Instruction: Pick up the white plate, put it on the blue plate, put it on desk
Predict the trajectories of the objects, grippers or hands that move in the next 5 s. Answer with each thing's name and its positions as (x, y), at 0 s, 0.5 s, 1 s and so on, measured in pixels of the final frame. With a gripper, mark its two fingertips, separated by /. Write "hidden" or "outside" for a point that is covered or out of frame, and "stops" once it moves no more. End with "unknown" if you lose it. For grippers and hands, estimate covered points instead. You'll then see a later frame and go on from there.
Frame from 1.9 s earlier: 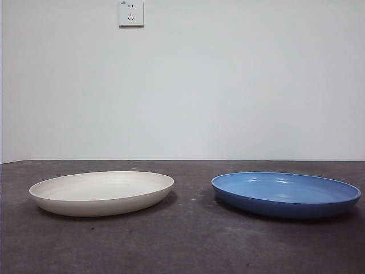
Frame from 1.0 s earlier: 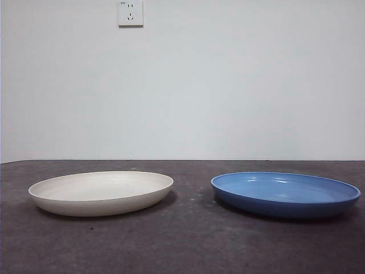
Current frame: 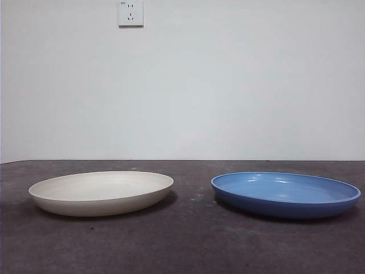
left gripper: outside outside outside outside (7, 88)/(56, 68) (22, 132)/(70, 117) (28, 170)/(75, 158) (31, 190)/(76, 178) (39, 187)/(62, 185) (48, 189)/(52, 188) (50, 183)/(54, 183)

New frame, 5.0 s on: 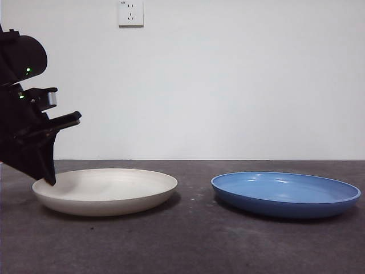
white plate: (105, 192) (131, 130) (197, 88) (251, 128) (274, 168) (280, 176) (285, 185) stops
left gripper: (48, 185)/(53, 185) (76, 127)/(80, 127) (138, 91)/(142, 90) (187, 126)/(191, 125) (207, 158)/(211, 157) (212, 165)/(215, 165) (213, 167)/(233, 162) (178, 89)/(208, 75) outside (76, 15)/(94, 0) (75, 5)/(93, 0)

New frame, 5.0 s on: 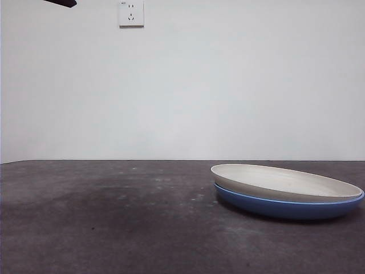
white plate: (287, 187) (287, 187) (287, 187) (287, 187) (287, 187) (286, 186) (279, 158) (247, 130) (210, 142) (196, 172) (195, 184)
blue plate: (289, 196) (289, 196) (289, 196) (289, 196) (289, 196) (288, 195) (282, 166) (249, 138) (212, 151) (198, 182) (197, 193)
right gripper: outside (361, 88)/(364, 101) (333, 139)/(364, 151) (326, 172)/(358, 181) (334, 189)/(351, 194) (340, 189)/(348, 192) (334, 157)/(342, 160) (302, 129)/(309, 132) (265, 142)/(272, 145) (253, 174)/(259, 177) (244, 181)/(261, 190)

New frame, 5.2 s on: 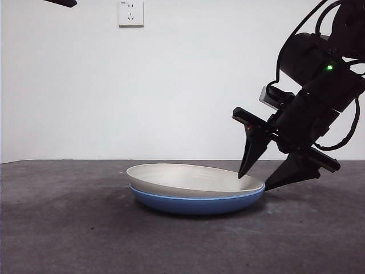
right gripper: (239, 178)/(263, 191) (243, 128)/(270, 142) (279, 71)/(309, 90) (331, 39)/(354, 64) (358, 32)/(364, 57) (364, 40)/(364, 64) stops

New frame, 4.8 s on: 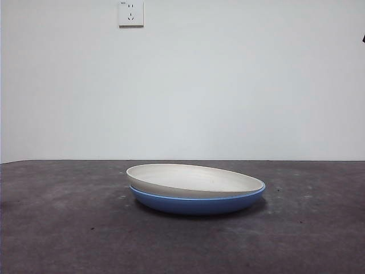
right gripper: (363, 41)/(364, 65) (363, 41)/(364, 65) (363, 41)/(364, 65) (363, 41)/(364, 65) (363, 41)/(364, 65) (359, 35)/(364, 59) outside outside outside outside outside

